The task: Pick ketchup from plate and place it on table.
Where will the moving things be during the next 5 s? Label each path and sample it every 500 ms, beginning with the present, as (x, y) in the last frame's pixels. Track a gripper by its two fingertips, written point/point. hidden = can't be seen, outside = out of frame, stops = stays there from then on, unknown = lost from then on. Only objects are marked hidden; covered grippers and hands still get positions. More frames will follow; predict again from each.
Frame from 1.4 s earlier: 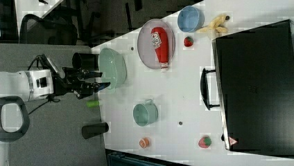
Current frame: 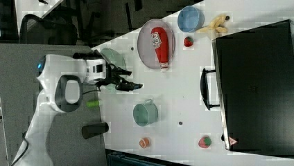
red ketchup bottle: (161, 47) (161, 47) (161, 47) (161, 47) (159, 47) (156, 47) (153, 47) (135, 60) (126, 74) (166, 92) (174, 96)
robot gripper: (131, 73)/(142, 86) (137, 67)/(150, 73) (145, 61)/(158, 65) (153, 54)/(166, 56) (155, 50)/(169, 51) (152, 49)/(165, 50) (148, 48)/(161, 49) (131, 62)/(145, 62) (122, 77)/(136, 77) (160, 94)/(174, 96) (165, 95)/(178, 97)

